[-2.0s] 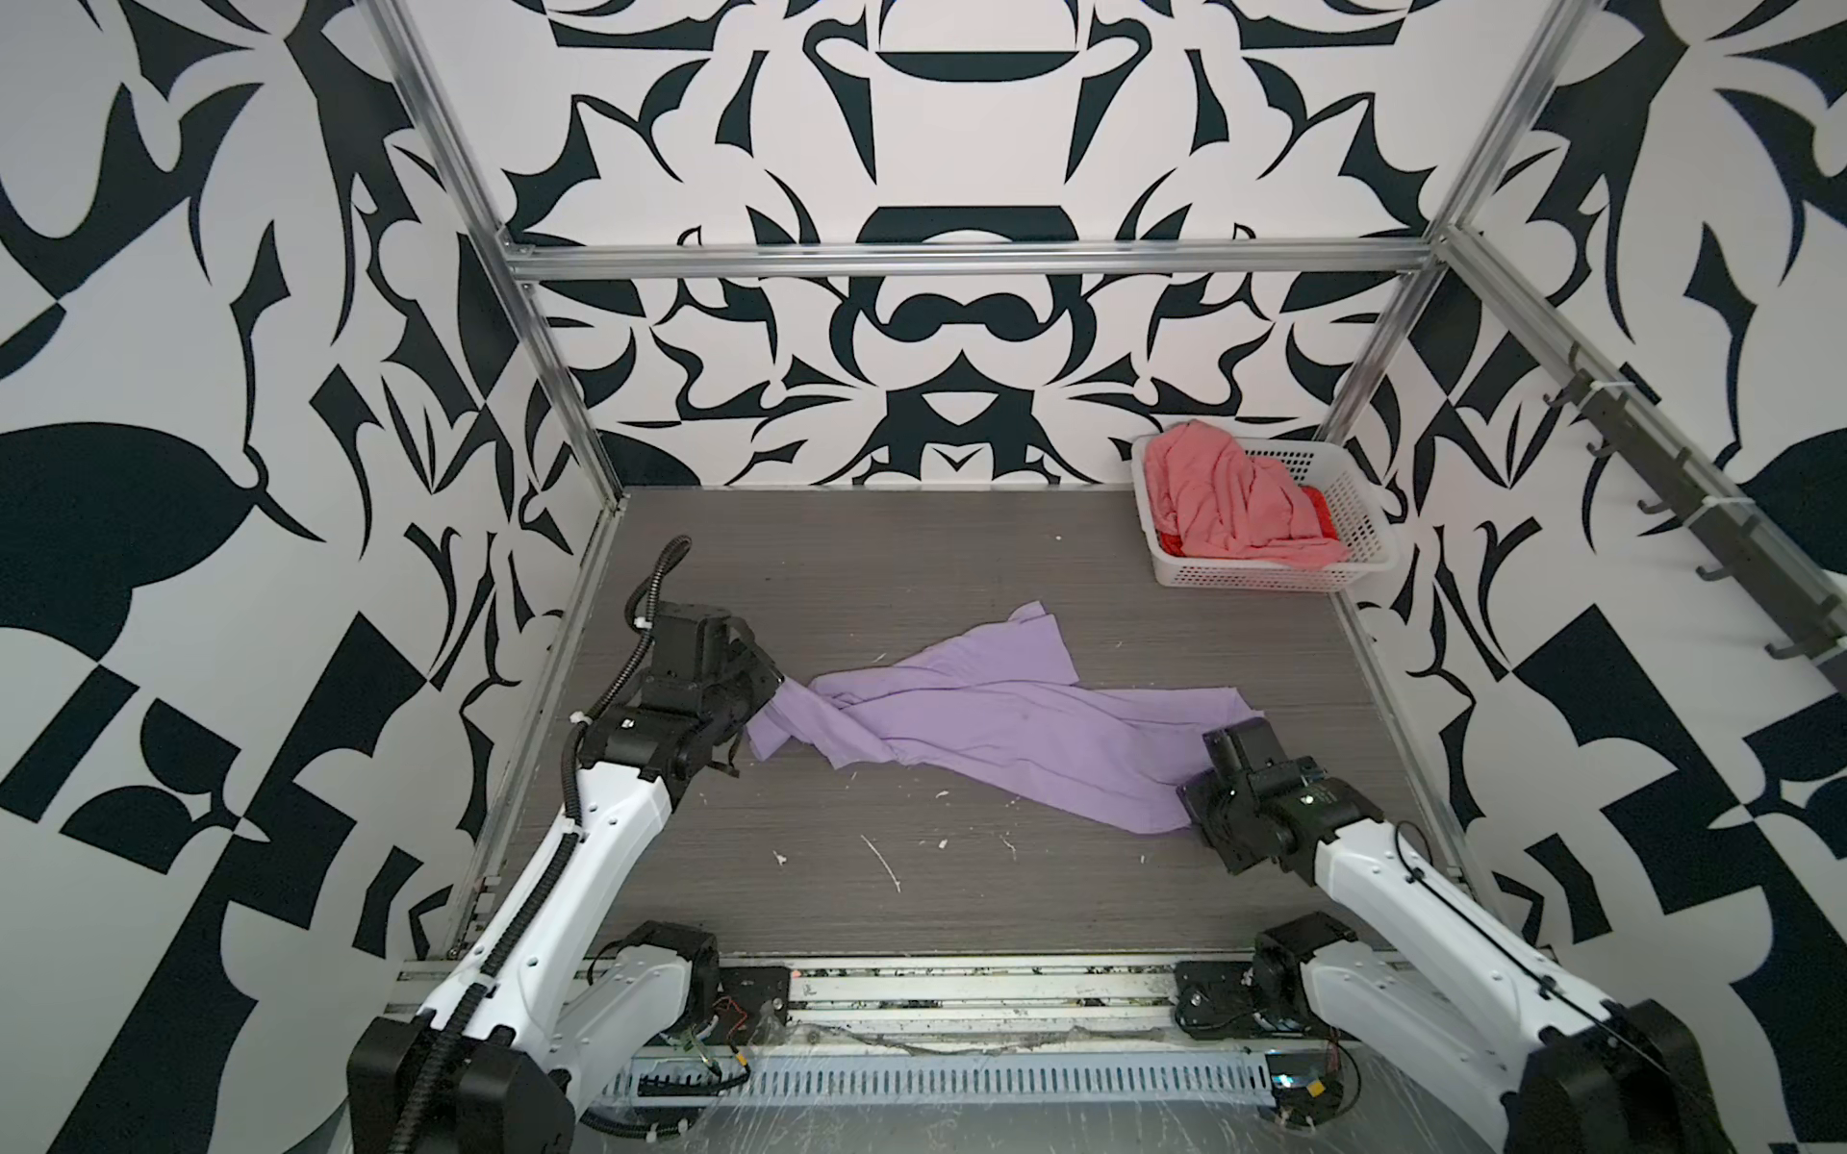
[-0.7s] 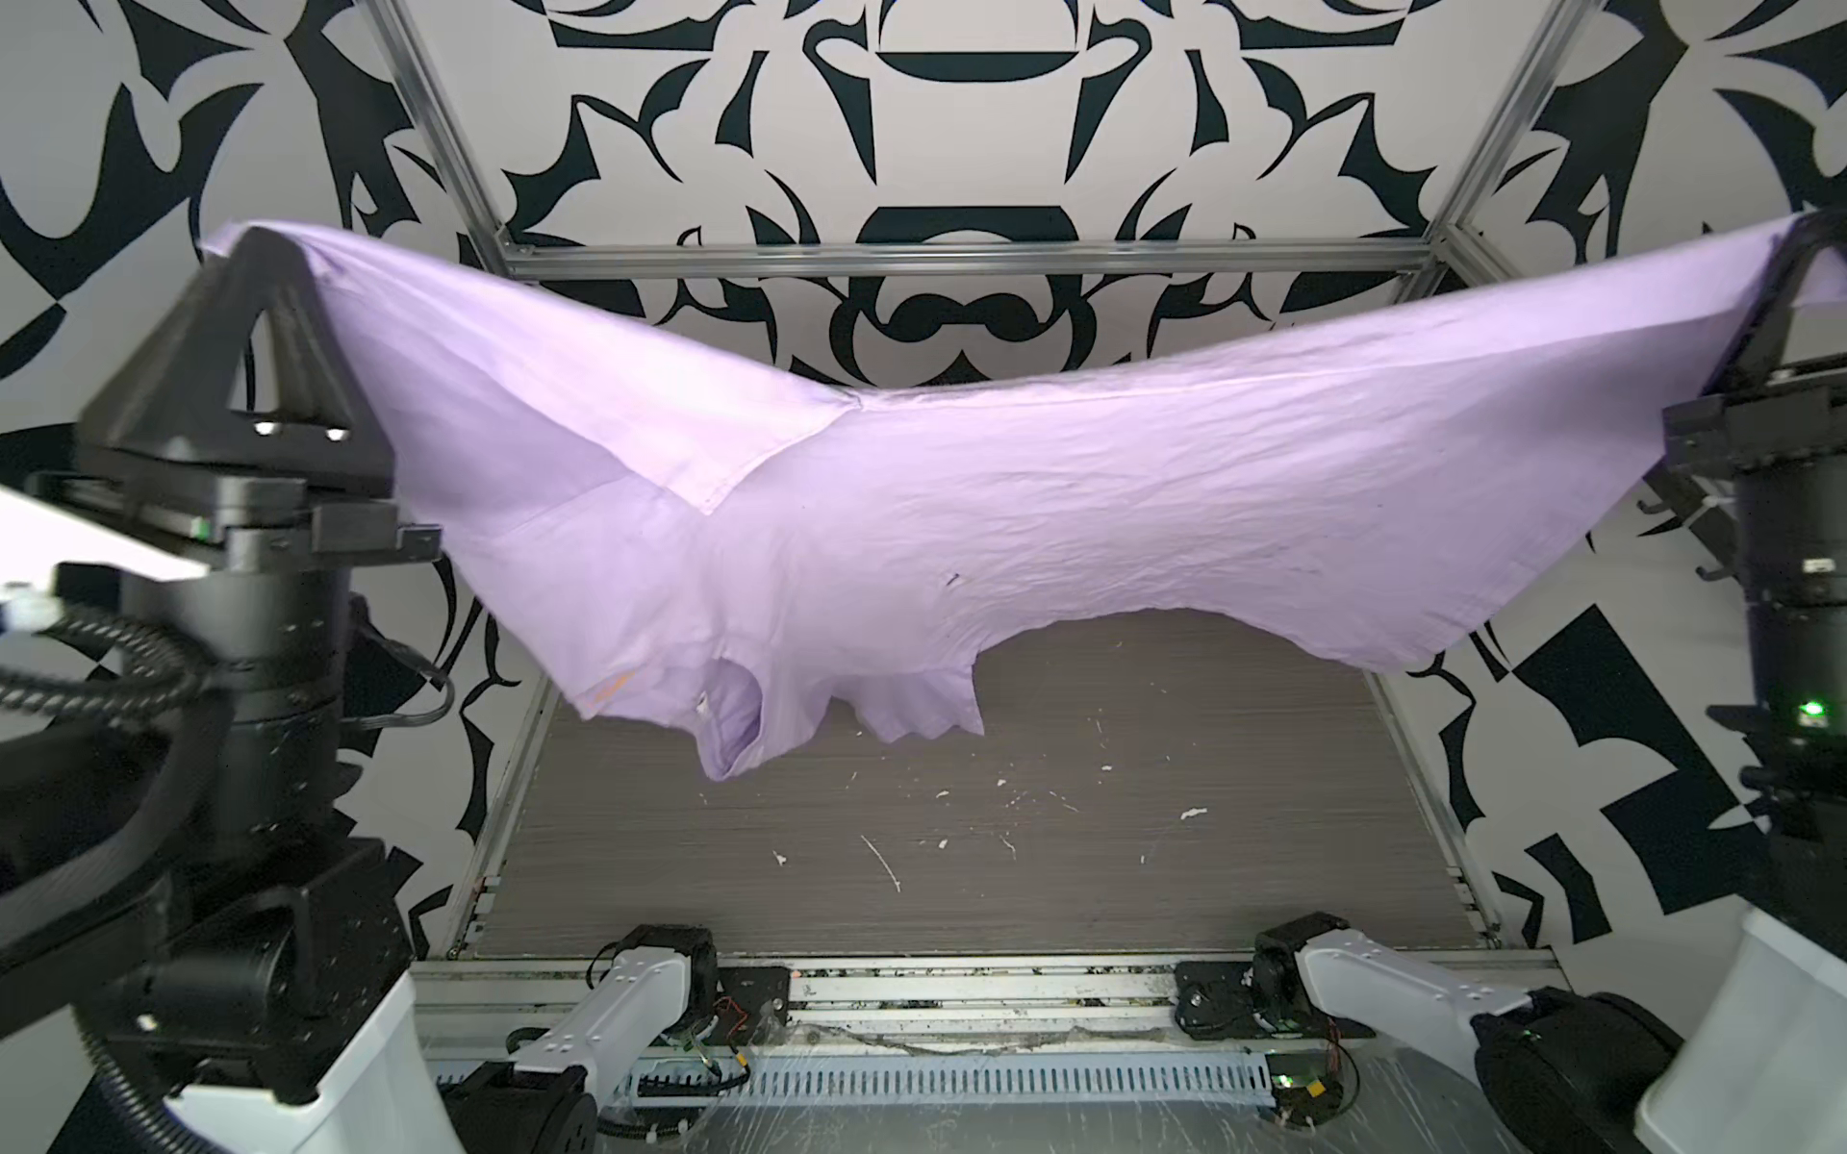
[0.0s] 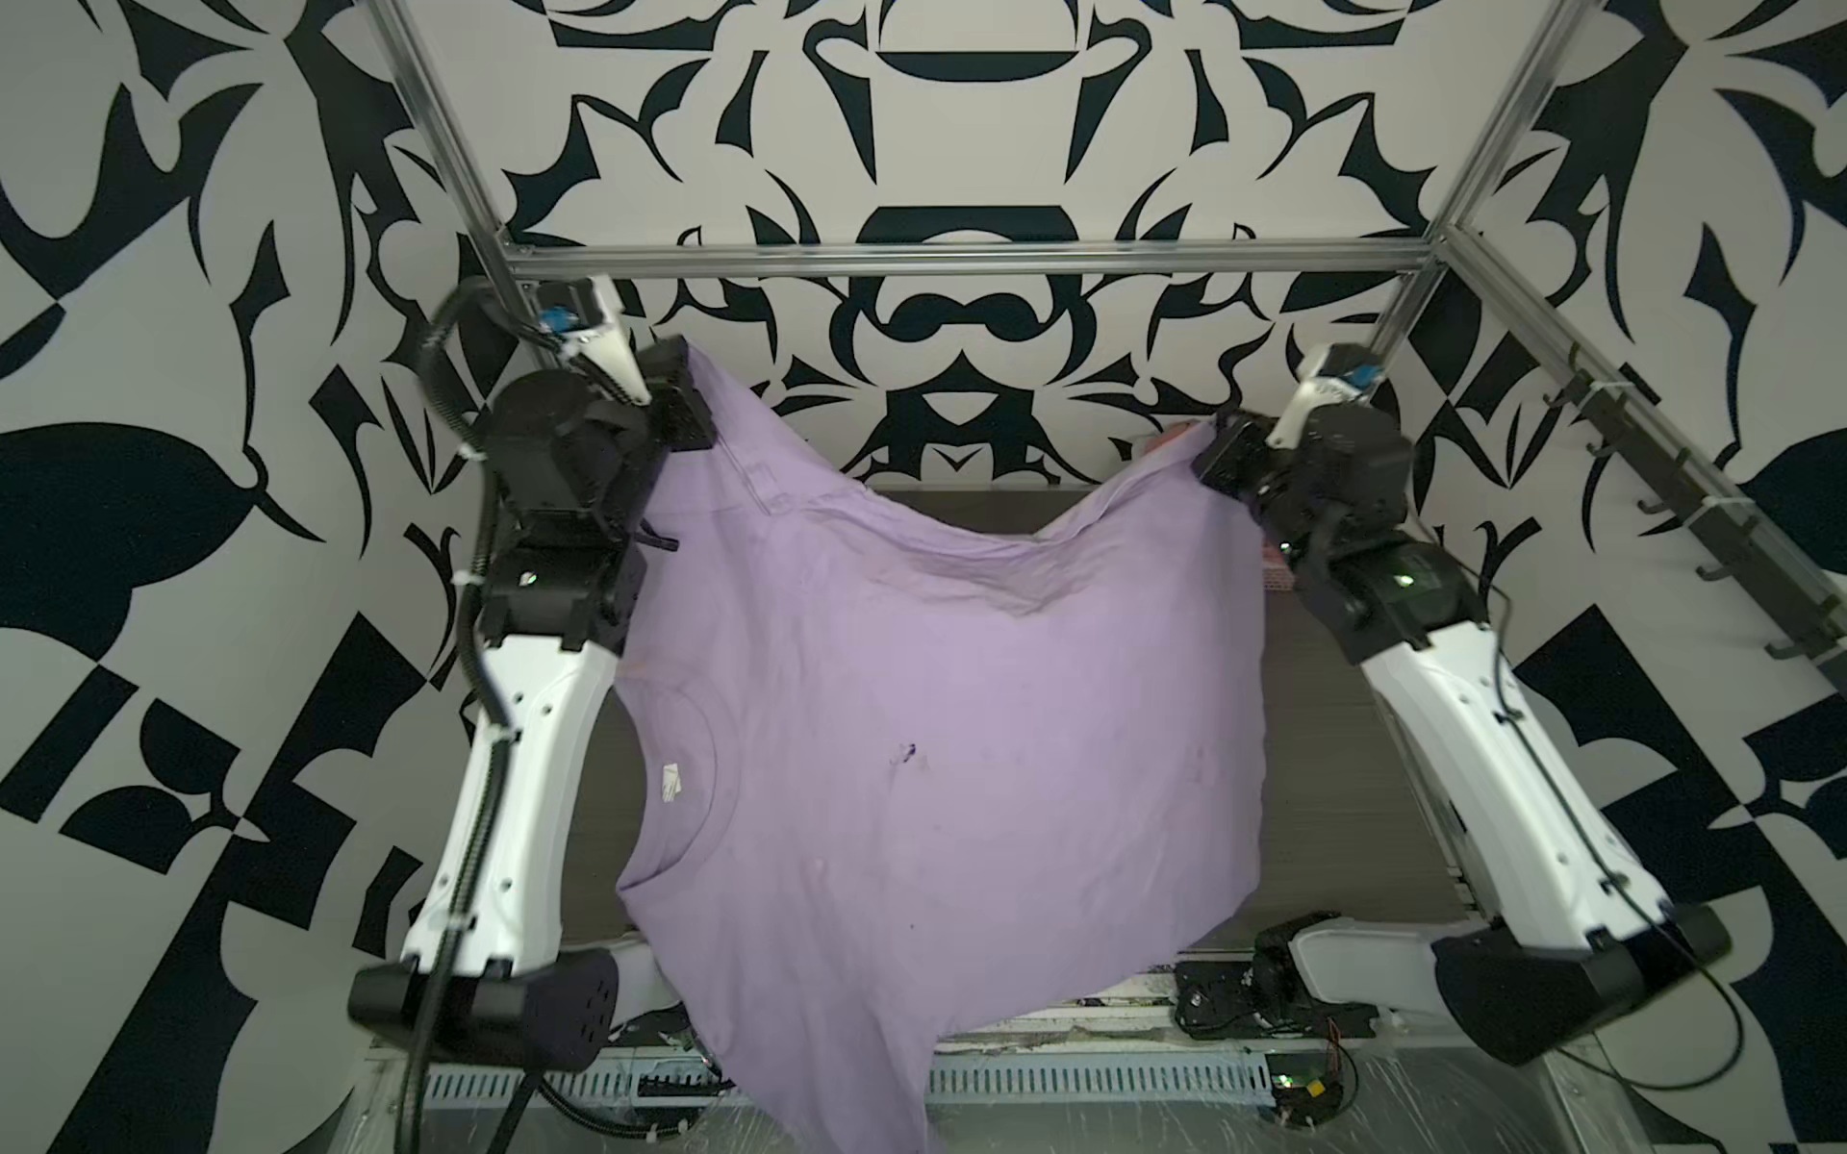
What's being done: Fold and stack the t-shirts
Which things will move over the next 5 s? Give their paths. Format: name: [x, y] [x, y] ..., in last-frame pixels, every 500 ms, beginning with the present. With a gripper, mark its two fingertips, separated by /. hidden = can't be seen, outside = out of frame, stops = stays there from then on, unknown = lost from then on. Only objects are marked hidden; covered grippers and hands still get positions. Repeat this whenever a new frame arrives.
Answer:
purple t-shirt: [929, 750] [918, 692] [918, 678] [920, 666] [926, 657] [929, 654] [929, 658] stops
robot's left gripper: [678, 342]/[680, 342] [752, 468]/[753, 467] [733, 441]/[734, 441] [731, 494]/[732, 493] [738, 469]/[739, 468] [741, 487]/[742, 486] [743, 485]/[744, 484] [735, 499]/[735, 498] [739, 583]/[740, 582] [733, 620]/[734, 619] [707, 625]/[724, 602]
robot's right gripper: [1222, 415]/[1223, 416] [1116, 531]/[1117, 532] [1107, 504]/[1108, 504] [1123, 499]/[1124, 499] [1095, 459]/[1096, 460] [1095, 480]/[1096, 481] [1087, 490]/[1087, 491] [1103, 490]/[1103, 491] [1109, 500]/[1110, 500] [1103, 515]/[1115, 520] [1135, 493]/[1151, 498]

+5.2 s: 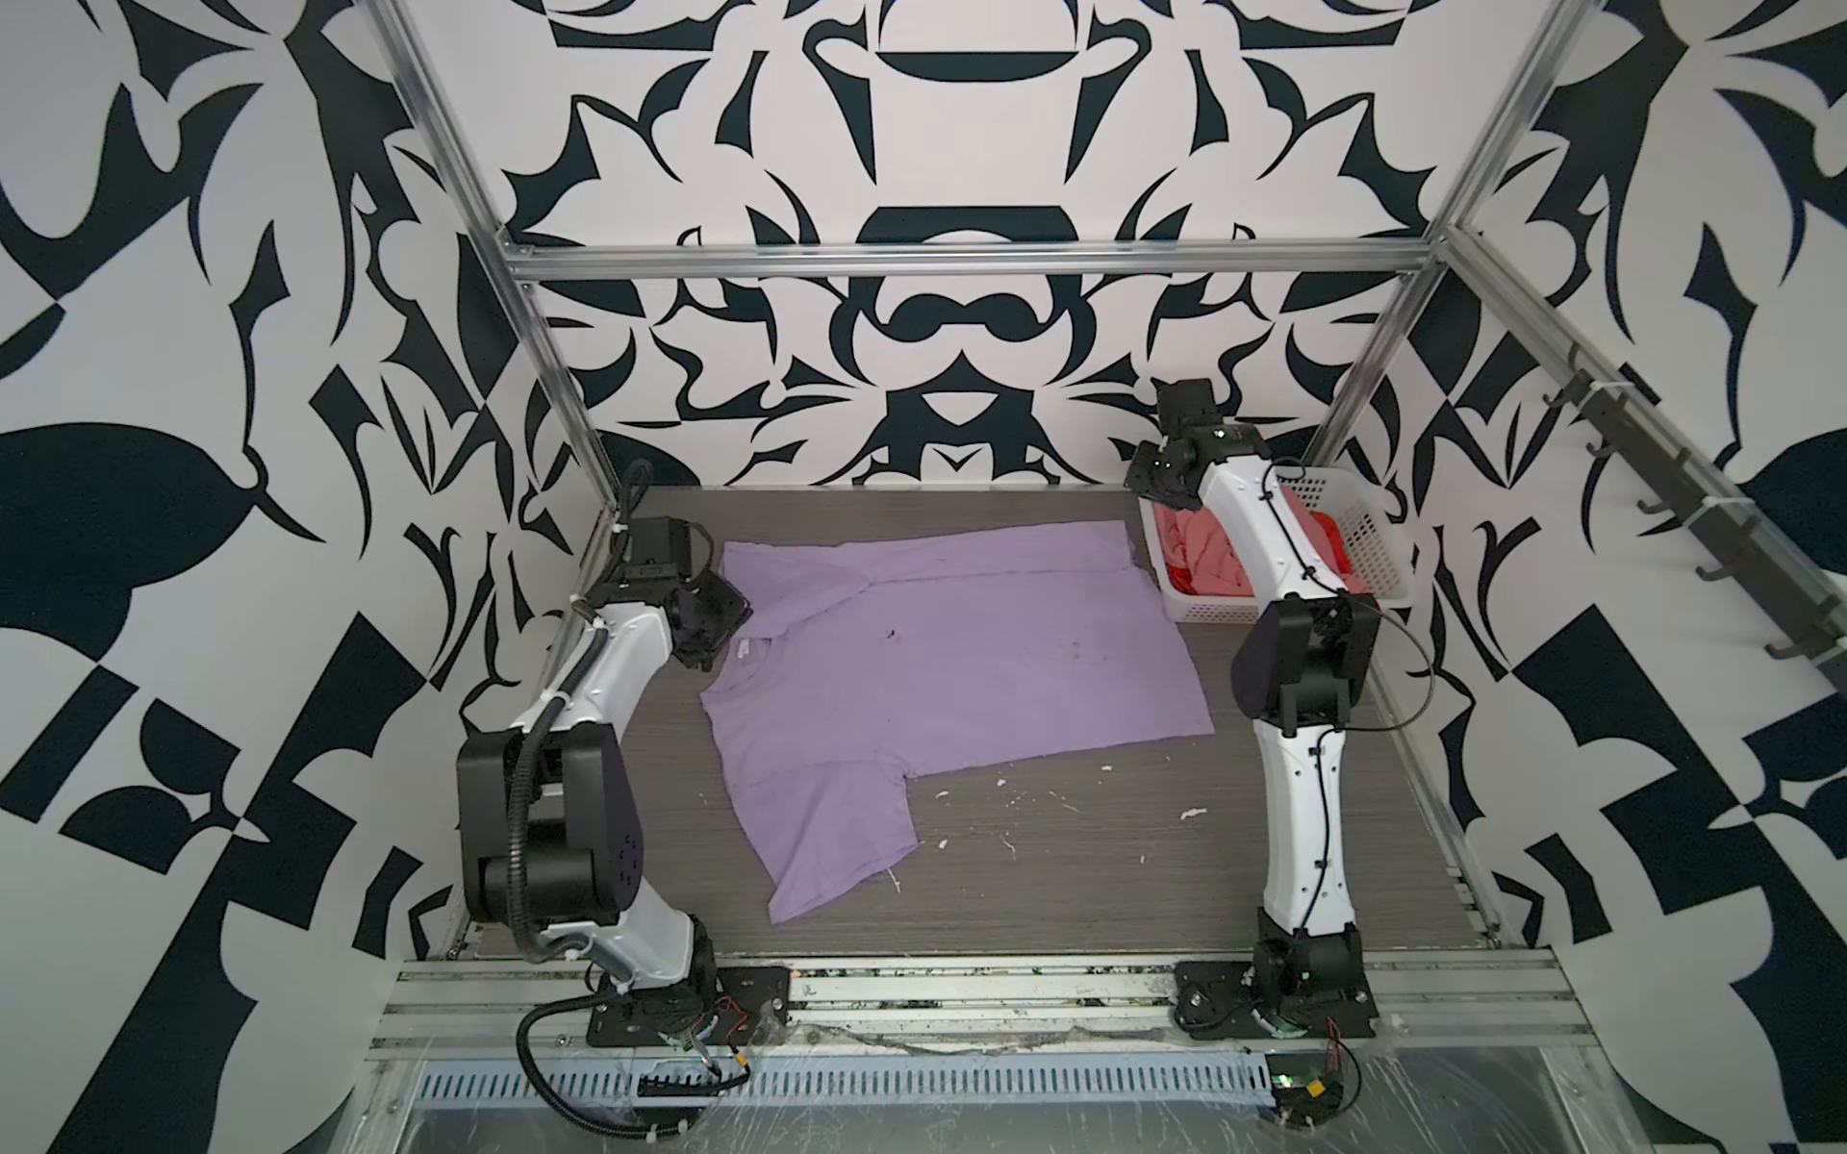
purple t-shirt: [929, 669] [929, 669] [912, 684] [904, 689] stops
robot's left gripper: [729, 634]/[748, 611] [785, 757]/[805, 731] [720, 747]/[734, 721] [683, 749]/[702, 722] [669, 613]/[691, 586] [712, 609]/[731, 587] [744, 598]/[746, 596] stops
robot's right gripper: [1135, 482]/[1152, 487] [1068, 619]/[1084, 625] [1082, 692]/[1097, 700] [1089, 719]/[1108, 730] [1086, 589]/[1110, 606] [1087, 597]/[1115, 619] [1102, 586]/[1129, 607] [1116, 593]/[1143, 610] [1113, 590]/[1136, 604] [1120, 597]/[1123, 599] [1134, 605]/[1153, 612]

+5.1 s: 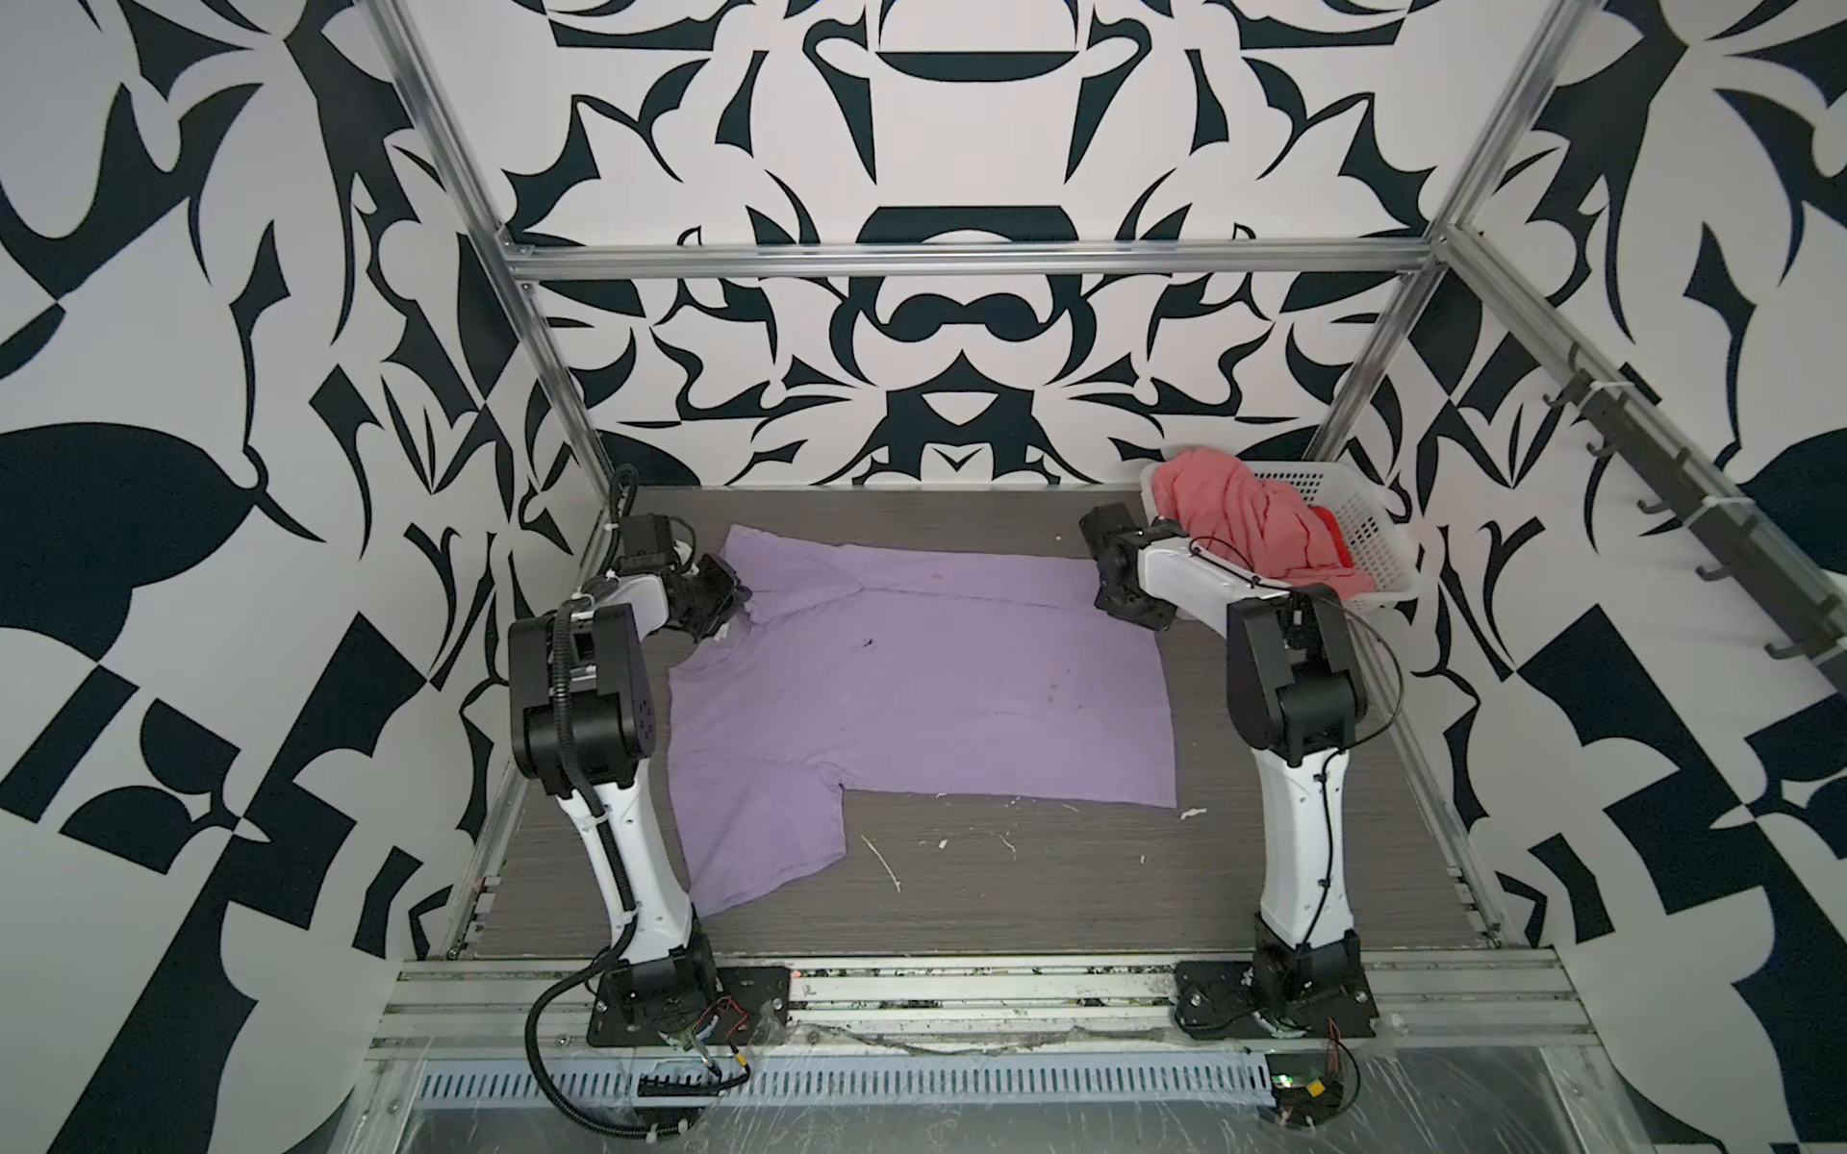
purple t-shirt: [895, 695] [895, 695] [895, 695] [881, 695] [868, 695] [854, 695] stops
robot's left gripper: [748, 593]/[749, 592] [748, 594]/[749, 592] [749, 598]/[750, 597] [749, 599]/[750, 597] [745, 625]/[746, 623] [700, 628]/[701, 626] [686, 630]/[687, 628] [688, 631]/[688, 630] [688, 632]/[689, 630] [688, 632]/[689, 630] [691, 616]/[691, 614]
robot's right gripper: [1140, 608]/[1159, 614] [1118, 592]/[1142, 600] [1110, 580]/[1138, 588] [1114, 595]/[1142, 603] [1093, 589]/[1124, 595] [1063, 617]/[1092, 626] [1053, 607]/[1081, 618] [1064, 590]/[1083, 599] [1059, 590]/[1076, 596] [1070, 595]/[1071, 596] [1073, 564]/[1074, 564]

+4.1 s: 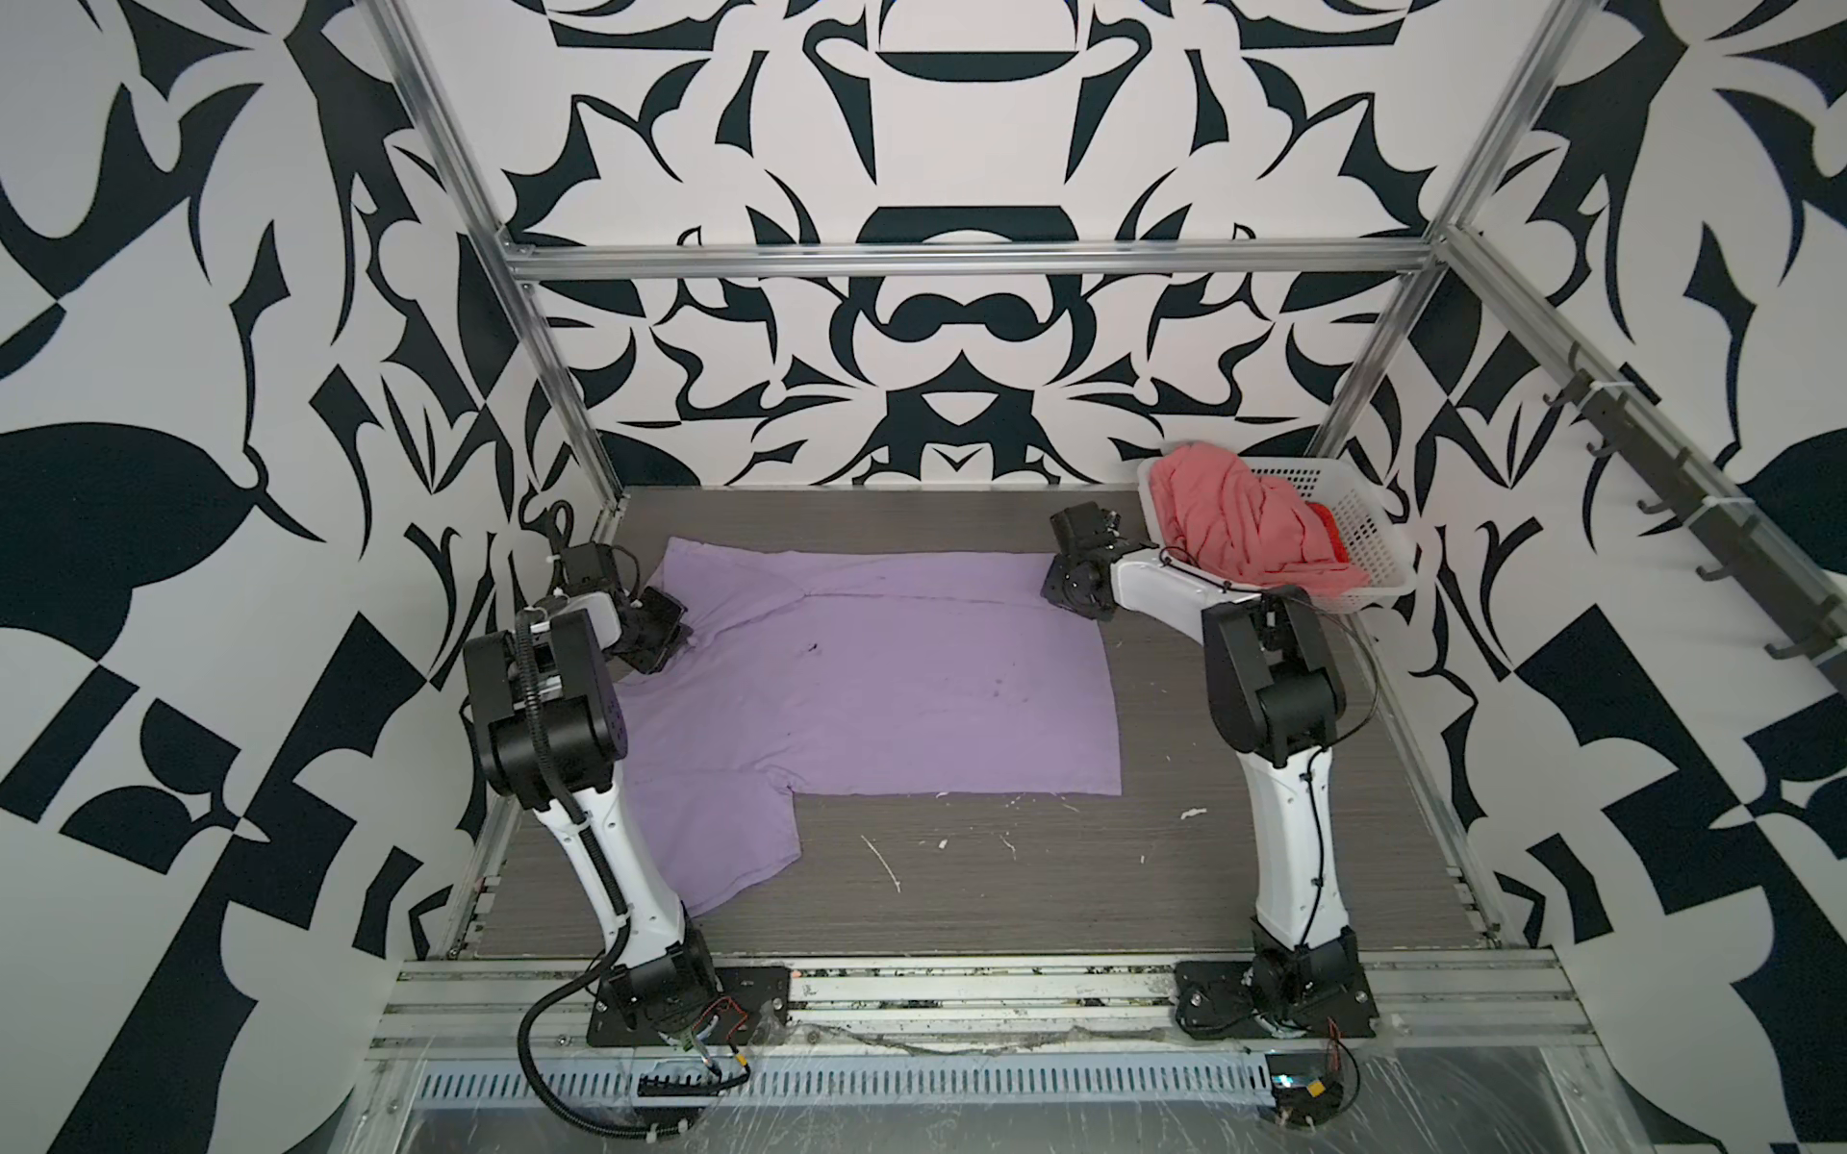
purple t-shirt: [843, 698] [845, 700] [847, 702] [849, 704] [850, 706] [851, 708] [851, 710] [851, 710] [851, 710] [854, 698] [865, 665]
robot's left gripper: [688, 632]/[689, 630] [688, 632]/[689, 630] [689, 602]/[690, 600] [687, 588]/[688, 586] [698, 633]/[699, 631] [683, 641]/[684, 639] [682, 633]/[682, 631] [668, 662]/[684, 630] [658, 659]/[682, 624] [714, 680]/[735, 645] [729, 649]/[743, 614]
robot's right gripper: [1061, 591]/[1075, 596] [1070, 594]/[1071, 594] [1079, 560]/[1080, 560] [1098, 568]/[1098, 568] [1101, 590]/[1101, 590] [1102, 608]/[1102, 608] [1106, 615]/[1107, 615] [1101, 610]/[1120, 615] [1075, 598]/[1096, 605] [1037, 642]/[1056, 651] [1050, 588]/[1067, 597]

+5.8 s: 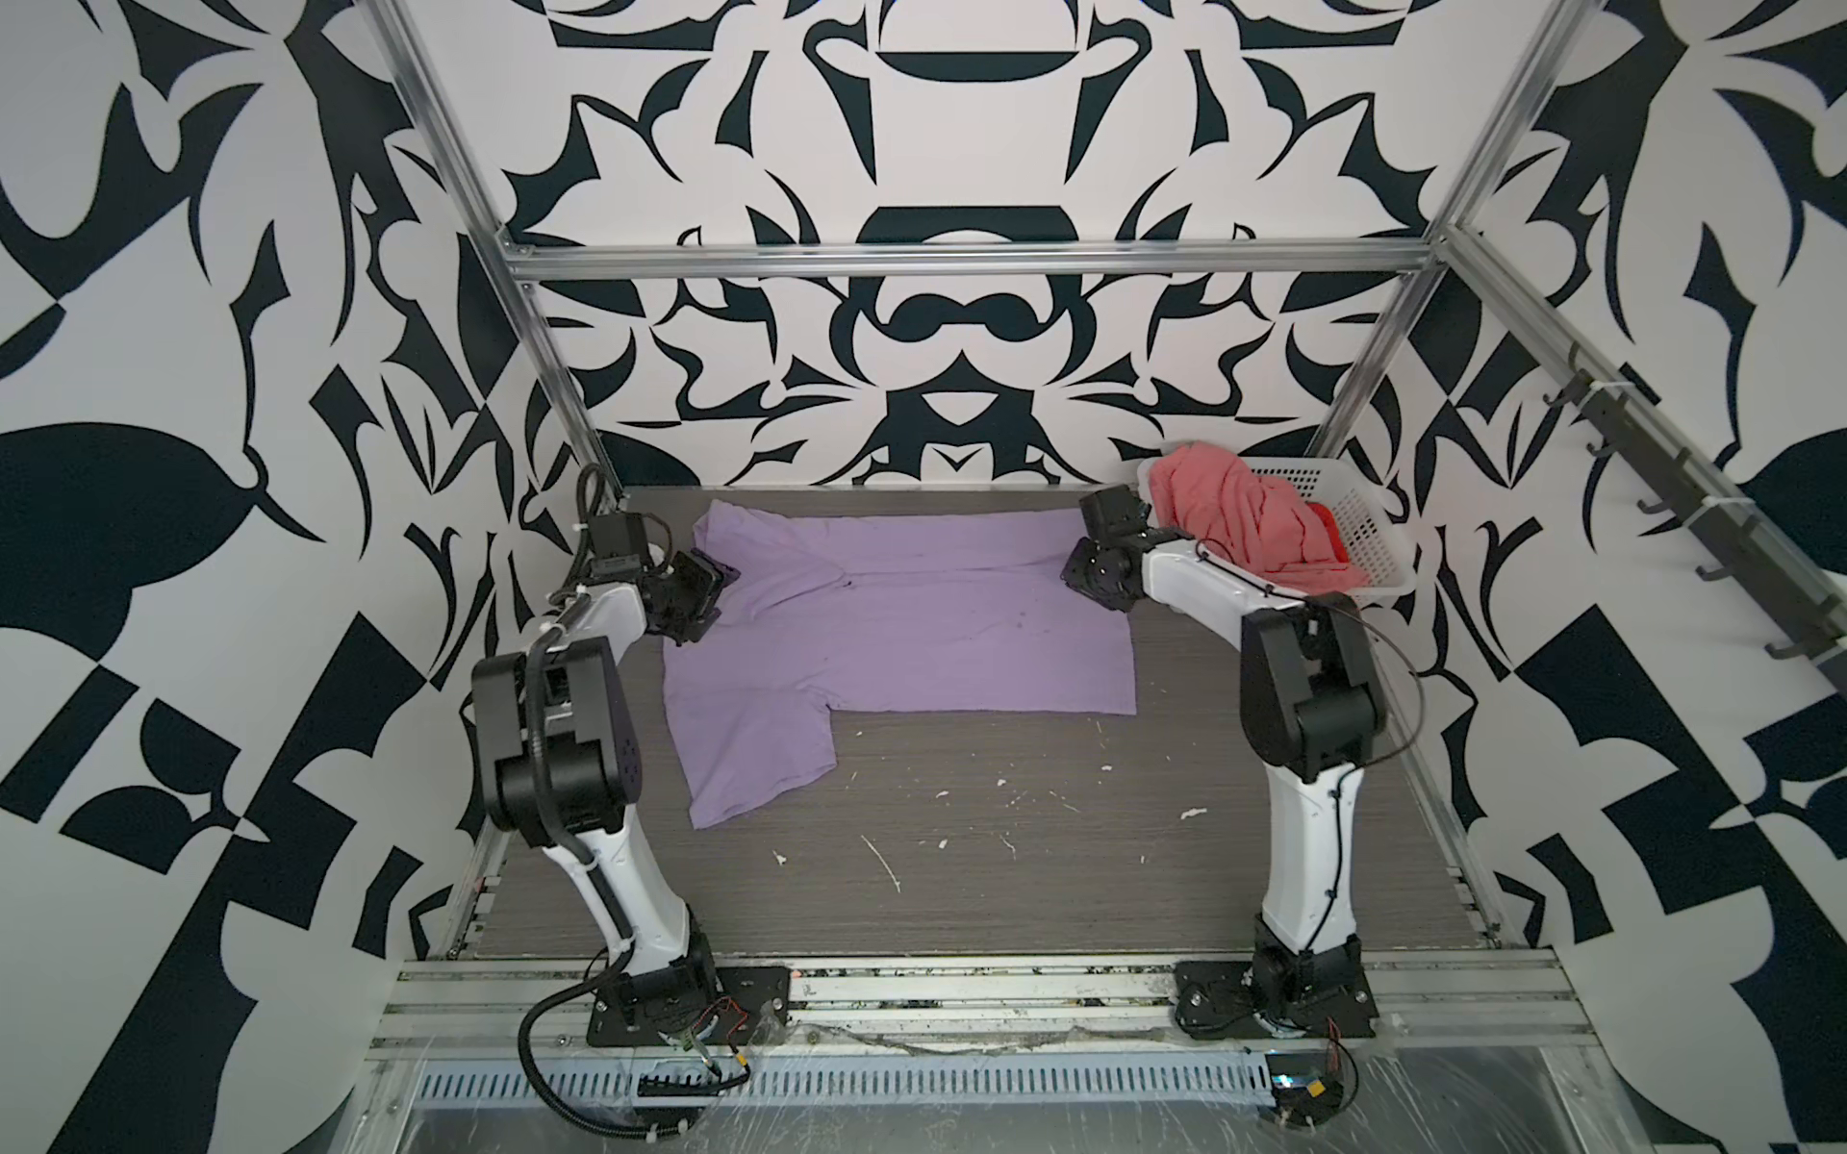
robot's left gripper: [719, 609]/[737, 573] [676, 724]/[711, 686] [689, 795]/[721, 753] [670, 827]/[701, 781] [705, 823]/[724, 788] [713, 791]/[714, 789] [682, 776]/[683, 775] [681, 784]/[682, 783] [690, 637]/[690, 636] [698, 590]/[699, 589] [702, 563]/[703, 562]
robot's right gripper: [1076, 576]/[1094, 586] [1110, 664]/[1139, 682] [1128, 719]/[1163, 744] [1118, 697]/[1153, 726] [1105, 690]/[1136, 719] [1112, 686]/[1113, 687] [1123, 701]/[1124, 701] [1138, 716]/[1138, 716] [1121, 642]/[1122, 642] [1115, 597]/[1116, 597] [1115, 583]/[1116, 583]

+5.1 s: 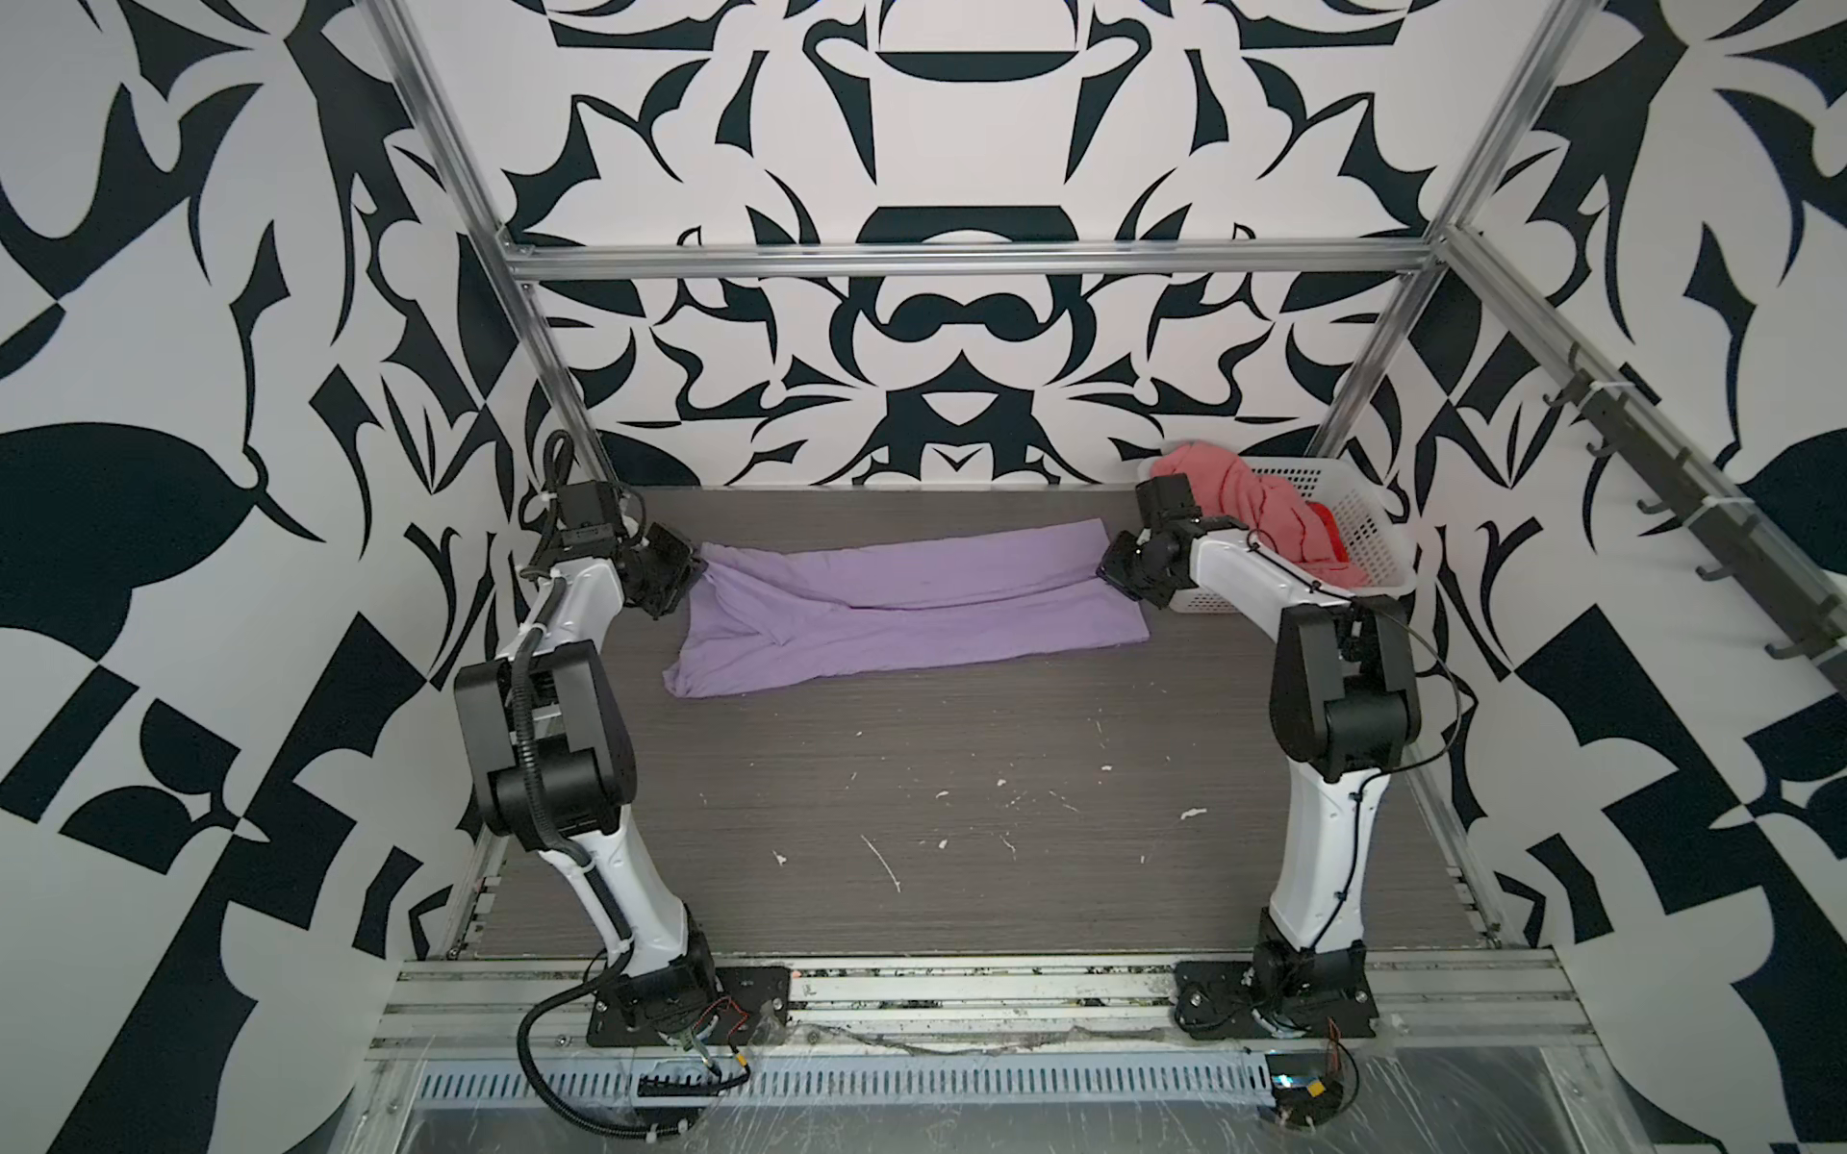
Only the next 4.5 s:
purple t-shirt: [903, 606] [903, 606] [903, 606] [903, 606] [903, 606] [900, 612] [892, 632] [910, 630] [937, 646] [962, 669]
robot's left gripper: [704, 565]/[704, 564] [706, 560]/[707, 559] [698, 570]/[710, 542] [696, 577]/[715, 542] [743, 639]/[758, 603] [730, 665]/[746, 628] [733, 713]/[752, 673] [734, 697]/[753, 657] [760, 590]/[775, 556] [807, 552]/[820, 518]
robot's right gripper: [1114, 580]/[1115, 580] [1101, 559]/[1102, 559] [1107, 561]/[1124, 574] [1091, 534]/[1108, 546] [1034, 564]/[1050, 574] [1042, 582]/[1059, 594] [1031, 569]/[1047, 581] [1051, 607]/[1067, 620] [1043, 698]/[1061, 713] [1034, 758]/[1056, 771]

